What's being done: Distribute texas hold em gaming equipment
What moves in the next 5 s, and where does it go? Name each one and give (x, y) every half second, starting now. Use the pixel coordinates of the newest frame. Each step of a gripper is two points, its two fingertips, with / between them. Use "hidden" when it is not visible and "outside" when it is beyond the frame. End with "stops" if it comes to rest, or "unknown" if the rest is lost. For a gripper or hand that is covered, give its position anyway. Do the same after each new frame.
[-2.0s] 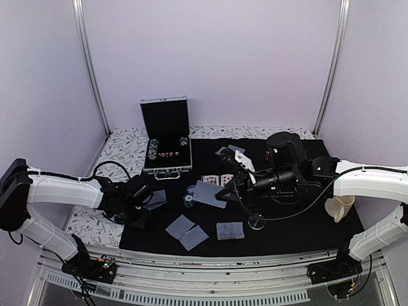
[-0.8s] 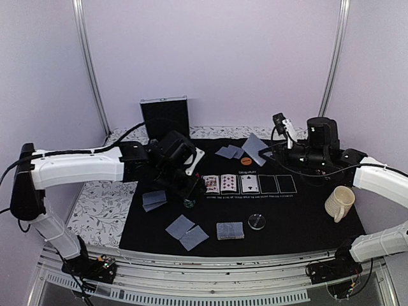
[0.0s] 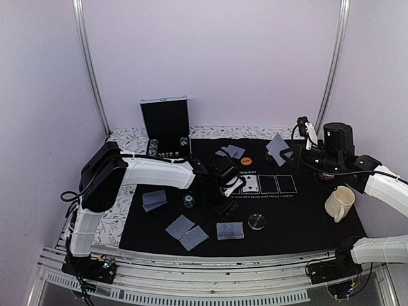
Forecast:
blue-backed playing card: (279, 149) (274, 171) (269, 183) (268, 187) stops
blue-backed playing card: (154, 198) (154, 198) (154, 198) (154, 198) (155, 199) (155, 201) (155, 204) (156, 208) (155, 209) (154, 207) (153, 205)
blue-backed playing card: (154, 201) (154, 201) (154, 201) (154, 201) (155, 202) (155, 204) (156, 206) (156, 210) stops
blue-backed playing card: (154, 203) (154, 203) (154, 203) (154, 203) (155, 204) (155, 205) (156, 206) (156, 210) stops
left gripper: (226, 217)/(237, 207) (207, 192)/(220, 180) (182, 182)/(194, 170) (160, 178)/(171, 168) (153, 186)/(163, 177) (153, 198)/(163, 191) (153, 210)/(162, 205) (154, 214)/(162, 210) (154, 213)/(161, 209) (152, 210)/(159, 206) (151, 207)/(158, 203)
right gripper: (280, 152)/(282, 155) (274, 174)/(276, 177) (268, 182)/(271, 186) (267, 168)/(270, 176) (266, 160)/(269, 170) (263, 160)/(267, 171) (259, 160)/(264, 172) (259, 160)/(264, 172) (260, 160)/(264, 172) stops

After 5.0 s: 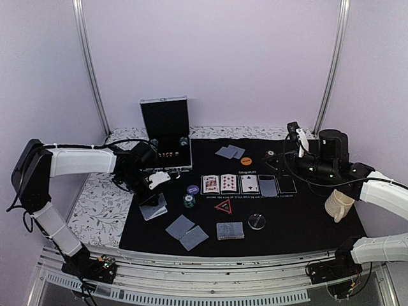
blue-backed playing card: (153, 205) (168, 197) (183, 188) (189, 186) (188, 187) (190, 185) (196, 176) (201, 166) stops
blue-backed playing card: (154, 208) (169, 200) (184, 191) (190, 190) (190, 194) (191, 194) (197, 184) (202, 175) stops
blue-backed playing card: (154, 210) (169, 201) (184, 192) (190, 192) (190, 197) (192, 198) (196, 188) (201, 179) (200, 178) stops
left gripper: (150, 207)/(157, 203) (166, 198)/(172, 194) (182, 189)/(186, 186) (189, 187)/(193, 184) (190, 191)/(194, 189) (192, 194)/(195, 191) (194, 191)/(197, 187) (198, 188)/(200, 183) (197, 184)/(199, 180) (196, 181)/(198, 176) (195, 180)/(198, 176)
right gripper: (262, 159)/(266, 170) (239, 167)/(239, 179) (215, 175)/(212, 189) (204, 182)/(201, 193) (201, 187)/(200, 194) (200, 188)/(201, 193) (203, 179)/(205, 184) (208, 170)/(210, 175) (207, 167)/(209, 174) stops

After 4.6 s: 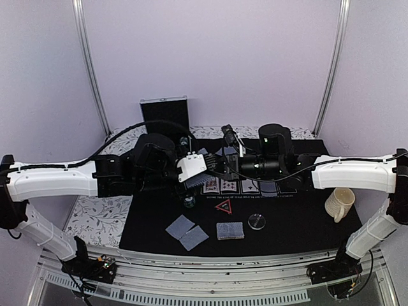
blue-backed playing card: (198, 164) (198, 166) (199, 168) (199, 170) (199, 169) (199, 169) (199, 172) (199, 173) (198, 178) (197, 182) (195, 186)
blue-backed playing card: (199, 175) (199, 174) (199, 174) (199, 174) (199, 174) (199, 175) (199, 176) (199, 177) (199, 180) (199, 184) (196, 188)
blue-backed playing card: (199, 177) (199, 176) (199, 175) (199, 175) (199, 176) (199, 177) (199, 177) (199, 178) (199, 200) (199, 224) (200, 228)
left gripper: (196, 180)/(198, 176) (195, 180)/(198, 176) (195, 180)/(197, 175) (195, 180)/(197, 175) (195, 180)/(198, 175) (196, 181)/(199, 176) (197, 181)/(199, 177) (197, 182)/(200, 178) (197, 186)/(200, 180) (196, 190)/(200, 182) (194, 194)/(197, 185)
right gripper: (205, 164)/(208, 172) (205, 166)/(207, 173) (205, 168)/(207, 173) (205, 169)/(207, 174) (205, 167)/(207, 173) (205, 166)/(208, 173) (205, 167)/(208, 173) (206, 168)/(208, 174) (205, 172)/(207, 178) (204, 177)/(206, 182) (202, 181)/(204, 186)

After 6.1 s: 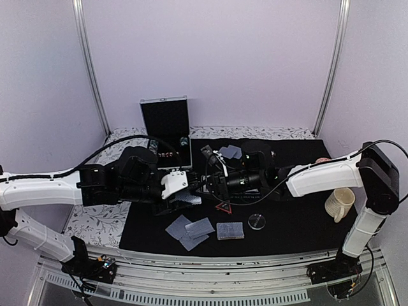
blue-backed playing card: (187, 197) (196, 191) (198, 193) (198, 194) (199, 195) (200, 198) (199, 197) (199, 197) (199, 197) (199, 197) (199, 191)
blue-backed playing card: (189, 199) (198, 194) (199, 196) (200, 197) (200, 198) (201, 200) (201, 200) (200, 199) (200, 198) (200, 199) (203, 198)
left gripper: (187, 205)/(189, 194) (178, 197)/(178, 179) (180, 198)/(180, 184) (182, 198)/(181, 187) (183, 199)/(182, 188) (182, 204)/(182, 189) (183, 206)/(183, 190) (185, 208)/(183, 190) (184, 210)/(182, 193) (184, 206)/(183, 194) (188, 201)/(188, 192)
right gripper: (196, 189)/(198, 194) (204, 188)/(205, 192) (206, 190)/(208, 193) (207, 191)/(208, 195) (207, 193)/(208, 197) stops

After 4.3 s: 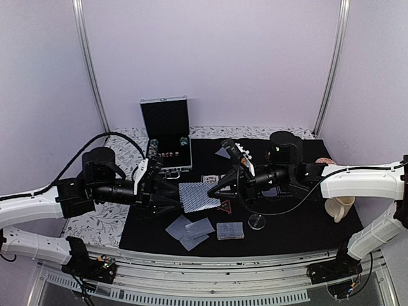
blue-backed playing card: (199, 197) (199, 193) (199, 187) (198, 181) (182, 167) (169, 166) (167, 171) (166, 170) (167, 171) (181, 182) (187, 187)
blue-backed playing card: (200, 198) (202, 199) (206, 198) (209, 198) (247, 174) (283, 170) (294, 171) (289, 180) (288, 184) (288, 184) hidden
left gripper: (183, 206)/(182, 192) (186, 203)/(186, 193) (190, 197)/(191, 191) (194, 192)/(195, 189) (178, 178)/(179, 174) (167, 176)/(167, 173) (165, 181)/(166, 178) (165, 180)/(165, 177) (166, 180)/(166, 178) (178, 192)/(179, 189) (184, 197)/(184, 194)
right gripper: (207, 192)/(208, 196) (209, 192)/(210, 196) (212, 192)/(213, 195) (215, 192)/(216, 195) (252, 171)/(254, 174) (287, 170)/(288, 173) (295, 173)/(296, 176) (290, 179)/(292, 183) (293, 170)/(297, 188) (226, 158)/(229, 169) (205, 175)/(208, 181)

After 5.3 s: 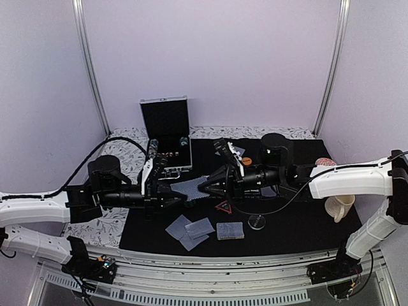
blue-backed playing card: (190, 189) (215, 194) (226, 225) stops
blue-backed playing card: (200, 228) (200, 228) (200, 228) (200, 228) (200, 228) (200, 228) (200, 228) (200, 228) (198, 226) (195, 223) (193, 221)
left gripper: (186, 199)/(187, 196) (187, 215)/(187, 201) (174, 227)/(189, 220) (174, 230)/(191, 225) (175, 232)/(192, 227) (174, 231)/(191, 226) (173, 230)/(191, 226) (174, 232)/(192, 229) (178, 229)/(192, 225) (183, 225)/(192, 222) (188, 221)/(193, 218)
right gripper: (198, 185)/(200, 189) (221, 191)/(222, 194) (231, 221)/(232, 224) (233, 224)/(235, 228) (224, 210)/(229, 217) (212, 201)/(217, 211) (204, 207)/(208, 216) (202, 213)/(205, 220) (200, 210)/(204, 217) (198, 206)/(202, 213) (196, 203)/(200, 209)

